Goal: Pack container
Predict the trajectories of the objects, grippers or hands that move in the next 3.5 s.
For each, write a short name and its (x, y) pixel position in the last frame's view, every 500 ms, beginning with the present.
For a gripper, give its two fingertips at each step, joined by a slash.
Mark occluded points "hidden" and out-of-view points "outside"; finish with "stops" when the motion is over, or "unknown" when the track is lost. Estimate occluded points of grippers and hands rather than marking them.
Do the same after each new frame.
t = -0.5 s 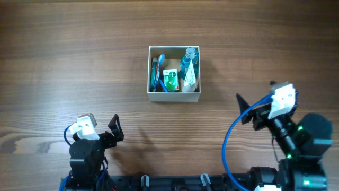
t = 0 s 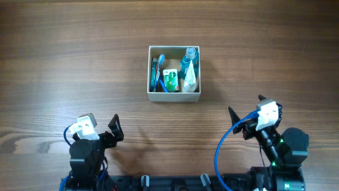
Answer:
robot's right gripper: (230, 107)/(258, 96) (229, 111)/(256, 101) stops

